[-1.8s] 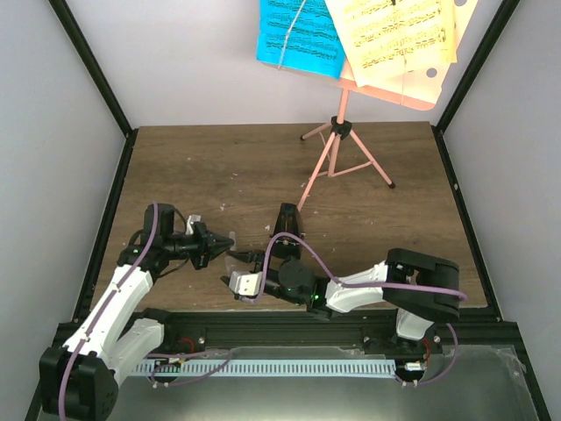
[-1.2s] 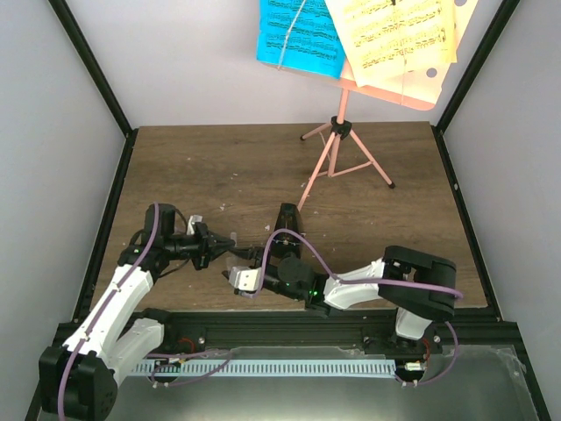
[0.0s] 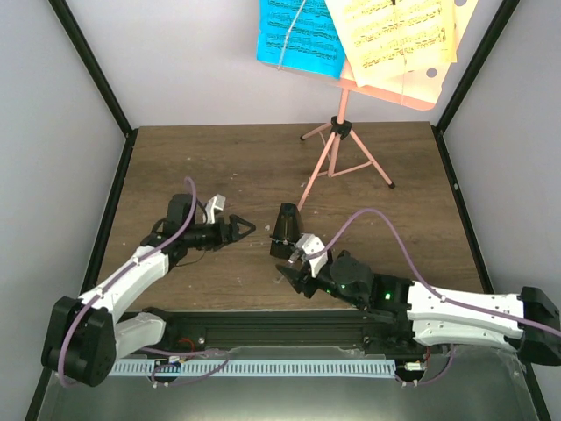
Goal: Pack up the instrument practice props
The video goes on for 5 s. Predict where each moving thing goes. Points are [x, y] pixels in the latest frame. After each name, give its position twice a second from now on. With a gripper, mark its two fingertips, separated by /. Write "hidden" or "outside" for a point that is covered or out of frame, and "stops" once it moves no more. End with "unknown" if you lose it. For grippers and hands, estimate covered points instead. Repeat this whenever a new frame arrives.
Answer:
black metronome: [287, 232] [287, 232] [287, 232] [287, 232] [300, 232] stops
clear plastic metronome cover: [288, 265] [302, 259] [316, 253] [323, 249] [330, 252] [320, 254] [313, 254] [310, 247] [305, 241] [303, 236] [302, 235]
robot's left gripper: [238, 235]/[255, 228] [264, 252]/[279, 251] [266, 243]/[285, 243] [271, 239]/[291, 238] [287, 243]/[304, 243] [232, 175]/[254, 181] [188, 193]/[218, 193] [171, 190]/[205, 190] stops
robot's right gripper: [278, 265]/[292, 249] [313, 248]/[330, 240] [312, 249]/[329, 244] [311, 243]/[327, 238] [318, 246]/[335, 242] [319, 249]/[337, 245] [308, 244]/[328, 240] [307, 237]/[327, 233] [302, 232]/[321, 228] [296, 230]/[316, 226] [295, 229]/[315, 225]

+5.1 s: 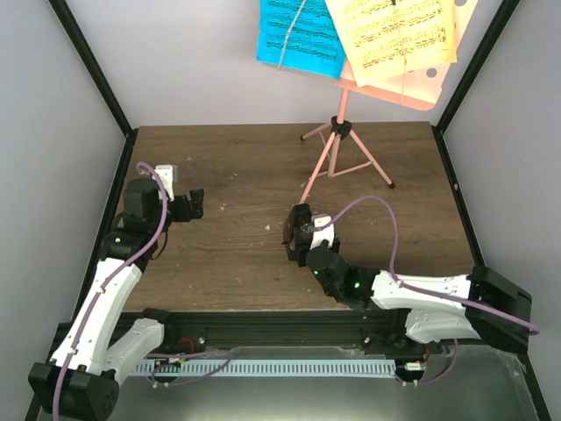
robot's left gripper: [169, 191]/[203, 191] [169, 192]/[203, 192] [169, 192]/[203, 192] [169, 192]/[203, 193] [169, 192]/[203, 193] [163, 192]/[198, 191] [221, 171]/[252, 184] [300, 189]/[314, 215] [304, 205]/[313, 226] [303, 207]/[310, 222] [300, 205]/[311, 228]
robot's right gripper: [295, 229]/[315, 225] [295, 226]/[315, 222] [293, 224]/[313, 220] [291, 222]/[312, 218] [284, 232]/[316, 223] [289, 241]/[319, 223] [340, 186]/[367, 187] [349, 206]/[371, 210] stops

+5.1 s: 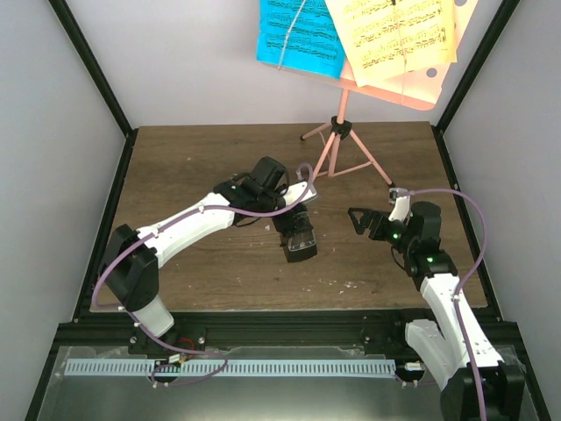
black metronome: [298, 234] [296, 235] [287, 236] [281, 236] [280, 236] [286, 239] [294, 243] [303, 247] [304, 245] [303, 241] [302, 237]
clear plastic metronome cover: [301, 232] [299, 233] [293, 232] [289, 231] [289, 231] [295, 232] [303, 234] [311, 236] [310, 232] [308, 224] [306, 218]
robot's left gripper: [300, 205]/[311, 228] [298, 209]/[306, 223] [264, 207]/[280, 213] [265, 220]/[294, 228] [263, 221]/[285, 229] [281, 230]/[297, 241] [286, 231]/[302, 247] [296, 220]/[312, 242] [303, 224]/[315, 242] [295, 215]/[307, 225] [288, 214]/[302, 219]
robot's right gripper: [350, 210]/[373, 213] [350, 212]/[374, 215] [351, 214]/[375, 218] [345, 222]/[367, 228] [341, 226]/[362, 231] [340, 225]/[359, 229] [339, 224]/[356, 227] [338, 224]/[354, 224] [337, 227]/[352, 228] [325, 239]/[341, 238] [301, 250]/[325, 246]

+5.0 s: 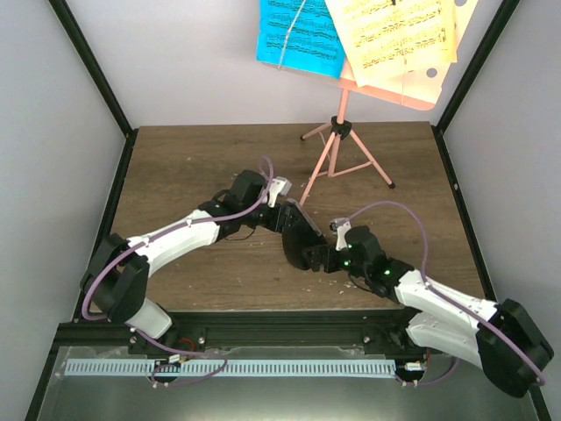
black metronome: [302, 237] [302, 236] [300, 233] [300, 232] [300, 232] [299, 231] [298, 230] [297, 234] [295, 239] [294, 245] [286, 242]
clear plastic metronome cover: [306, 218] [304, 218] [303, 215] [302, 215] [302, 214] [301, 213] [301, 212] [302, 217] [303, 224] [305, 232] [297, 230]
robot's left gripper: [288, 214]/[302, 219] [287, 214]/[301, 218] [285, 211]/[300, 215] [285, 211]/[300, 215] [285, 211]/[300, 215] [284, 210]/[299, 213] [284, 208]/[300, 212] [284, 213]/[299, 221] [292, 225]/[303, 241] [286, 210]/[303, 236] [233, 177]/[257, 192]
robot's right gripper: [302, 251]/[326, 247] [298, 251]/[322, 246] [298, 259]/[324, 253] [295, 255]/[321, 248] [296, 253]/[319, 247] [296, 253]/[316, 247] [297, 253]/[312, 248] [295, 246]/[321, 239] [328, 227]/[350, 226] [321, 240]/[337, 238] [312, 258]/[328, 241]

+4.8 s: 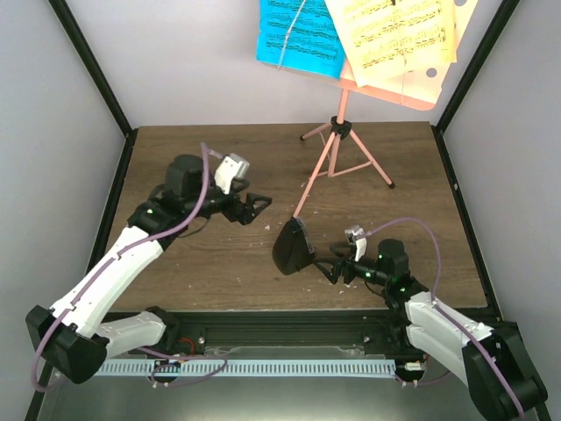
black metronome: [293, 247] [271, 230] [250, 213] [228, 196] stops
clear plastic metronome cover: [305, 235] [281, 220] [256, 204] [232, 189] stops
pink music stand: [352, 92] [352, 92] [352, 92] [352, 92] [352, 92] [352, 92] [352, 92] [352, 92] [352, 93] [351, 101] [341, 114]
blue sheet music: [302, 32] [302, 32] [302, 32] [302, 32] [302, 32] [302, 32] [302, 32] [302, 32] [302, 32] [299, 38] [285, 49]
yellow sheet music: [394, 33] [394, 33] [394, 33] [394, 33] [394, 33] [394, 33] [394, 33] [394, 33] [394, 34] [396, 38] [385, 45]
robot's left gripper: [250, 184]/[271, 201] [214, 176]/[242, 192] [198, 173]/[227, 187] [187, 173]/[218, 184] [182, 176]/[214, 186] [183, 176]/[218, 187] [188, 177]/[222, 188] stops
robot's right gripper: [314, 260]/[330, 247] [296, 263]/[313, 242] [255, 240]/[272, 224] [221, 213]/[244, 198] [241, 224]/[263, 207] [301, 189]/[327, 191] [310, 170]/[331, 174] [309, 169]/[322, 172] [310, 167]/[314, 167] [310, 177]/[312, 177] [303, 197]/[305, 196]

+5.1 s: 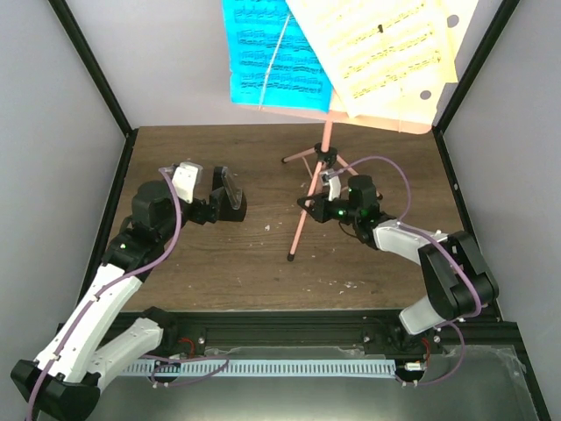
pink music stand: [336, 118] [307, 127] stops
blue sheet music: [278, 52] [247, 61] stops
yellow sheet music: [378, 46] [344, 51] stops
robot's left gripper: [191, 178]/[224, 190] [190, 178]/[223, 190] [187, 179]/[221, 190] [182, 177]/[218, 188] [192, 165]/[223, 179] [214, 138]/[234, 156] [251, 99]/[266, 117] [259, 75]/[274, 85] [268, 55]/[282, 61] [279, 54]/[291, 59] [289, 53]/[294, 55]
robot's right gripper: [298, 202]/[300, 201] [283, 217]/[285, 216] [282, 223]/[297, 209] [291, 222]/[308, 207] [297, 226]/[308, 202] [310, 177]/[329, 142] [330, 104]/[365, 75] [342, 71]/[377, 57] [350, 71]/[379, 61] [352, 73]/[376, 65] [353, 71]/[373, 64]

